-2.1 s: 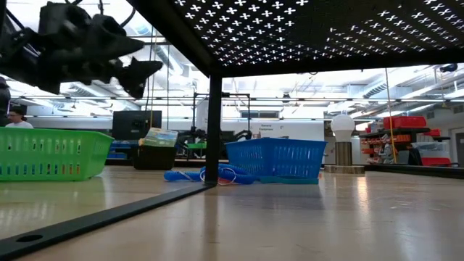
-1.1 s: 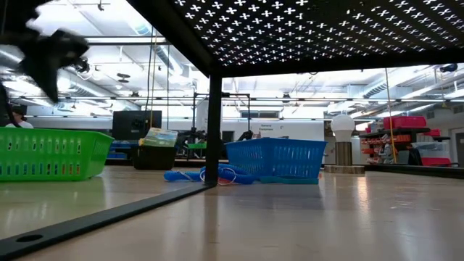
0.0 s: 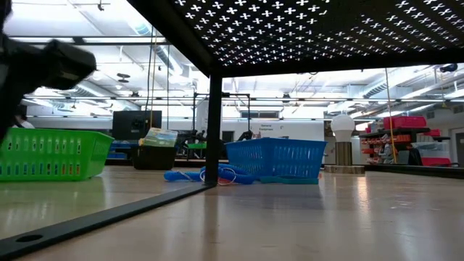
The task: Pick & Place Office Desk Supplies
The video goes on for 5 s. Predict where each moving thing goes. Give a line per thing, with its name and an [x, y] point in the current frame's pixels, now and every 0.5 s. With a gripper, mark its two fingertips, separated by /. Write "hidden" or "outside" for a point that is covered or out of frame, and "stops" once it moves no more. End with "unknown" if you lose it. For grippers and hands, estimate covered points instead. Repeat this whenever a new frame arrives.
yellow and green snack bar: hidden hidden hidden hidden [37, 119] [120, 50] [157, 21] [177, 46] [179, 81] [171, 102] [156, 115]
robot's left gripper: outside outside outside outside [24, 125]/[13, 124] [130, 54]/[126, 52] [190, 11]/[188, 9] [200, 35]/[199, 34] [187, 83]/[188, 82] [175, 102]/[177, 101] [160, 116]/[162, 116]
robot's right gripper: [329, 12]/[312, 27] [331, 16]/[314, 29] [331, 16]/[313, 29] [332, 15]/[314, 28] [332, 14]/[314, 28] outside outside outside outside outside/[375, 0] outside/[375, 4]

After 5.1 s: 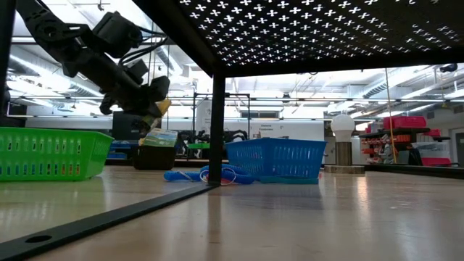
yellow and green snack bar: [154, 118] [149, 123] [146, 127] [144, 131] [144, 139] [147, 142] [151, 143] [155, 142] stops
small black bin: [154, 157] [154, 157] [154, 157] [154, 157] [155, 157] [162, 157] [171, 157] stops
pale green and blue packet: [160, 141] [161, 141] [161, 141] [161, 141] [163, 141] [170, 141] [179, 141] stops
robot's left gripper: [157, 117]/[159, 116] [150, 127]/[153, 127] [146, 129]/[149, 128] [145, 126]/[147, 126] [143, 143]/[145, 142] [144, 146]/[152, 144] [150, 140]/[166, 137] [148, 138]/[164, 135] [153, 117]/[169, 115] [173, 109]/[186, 107] [202, 103]/[209, 99]
robot's right gripper: outside/[375, 4] outside/[375, 8] outside/[375, 8] outside/[376, 7] outside/[376, 5] outside/[376, 2] outside/[376, 2] outside/[377, 2] outside/[376, 2] outside/[370, 17] [353, 61]/[343, 73]

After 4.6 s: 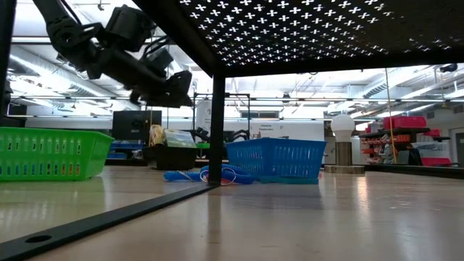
blue coil keychain: [183, 175] [183, 175] [183, 175] [183, 175] [183, 175] [177, 171] [210, 130] [236, 116] hidden hidden hidden
robot's left gripper: [180, 107]/[192, 105] [203, 109]/[208, 104] [186, 128]/[187, 117] [178, 172]/[180, 164] [181, 185]/[181, 184] [181, 180]/[181, 180] [200, 130]/[200, 130] [247, 106]/[247, 106] [254, 129]/[254, 129] [258, 123]/[258, 122] [242, 136]/[242, 136]
robot's right gripper: [387, 3]/[365, 26] [350, 68]/[341, 79] [343, 59]/[337, 68] [346, 62]/[338, 69] [344, 61]/[338, 68] [343, 60]/[337, 68] [343, 59]/[336, 67] [343, 60]/[336, 67] [343, 62]/[336, 67] stops

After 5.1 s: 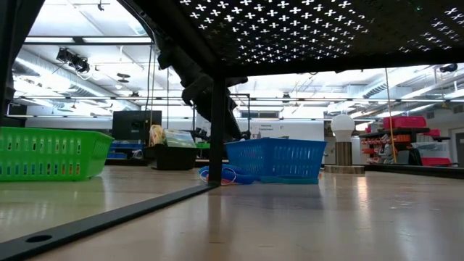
blue coil keychain with metal ring: [228, 174] [220, 174] [217, 174] [215, 174] [212, 174] stops
blue plastic basket: [276, 159] [256, 159] [249, 159] [239, 157] [222, 157] [204, 157] stops
robot's left gripper: [240, 137]/[239, 137] [215, 147]/[214, 147] [208, 137]/[208, 137] [213, 154]/[213, 154] [172, 160]/[172, 160] [172, 159]/[172, 159] [231, 113]/[231, 113] [265, 128]/[268, 124] [269, 153]/[272, 153] [268, 171]/[267, 174] [265, 176]/[264, 176]
robot's right gripper: [344, 64]/[337, 70] [344, 64]/[337, 70] [346, 67]/[338, 71] [345, 66]/[338, 71] [346, 67]/[339, 72] [349, 71]/[342, 75] [341, 61]/[335, 67] [340, 64]/[335, 68] [344, 70]/[338, 72] [346, 72]/[339, 73] [347, 73]/[340, 74]

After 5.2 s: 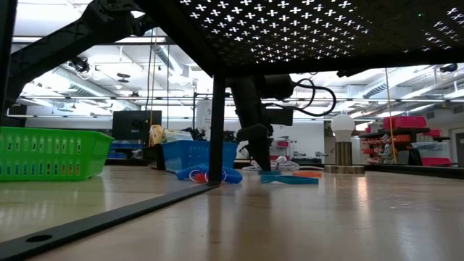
blue plastic basket: [200, 157] [200, 157] [200, 157] [200, 157] [201, 157] [204, 153] [207, 152] [211, 153] stops
robot's left gripper: [265, 174]/[265, 174] [276, 168]/[274, 172] [278, 171]/[275, 174] [271, 176]/[271, 176] [273, 130]/[273, 130] [274, 168]/[271, 170] [280, 169]/[277, 173] [276, 175]/[275, 176] [276, 160]/[276, 160] [279, 144]/[279, 144] [283, 167]/[279, 170]

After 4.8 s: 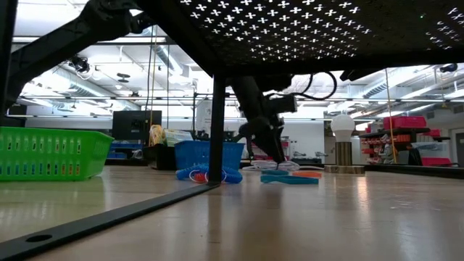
blue plastic basket: [209, 157] [215, 152] [220, 157] [222, 157] stops
teal plastic clip: [275, 173] [275, 173] [275, 173] hidden hidden hidden hidden [162, 42] [107, 95] hidden hidden
robot's left gripper: [284, 159]/[281, 161] [281, 169]/[278, 172] [279, 173]/[279, 173] [280, 146]/[280, 146] [282, 93]/[282, 93] [284, 5]/[284, 5] outside [188, 34]/[188, 34] [115, 97]/[115, 97] [60, 131]/[60, 131] [47, 158]/[46, 158]
robot's right gripper: [351, 78]/[343, 78] [351, 77]/[343, 77] [352, 78]/[344, 78] [351, 78]/[344, 78] [350, 77]/[343, 77] [346, 71]/[338, 72] [346, 71]/[338, 72] [345, 67]/[336, 69] [335, 63]/[328, 69] [315, 89]/[308, 97] [313, 121]/[303, 129]

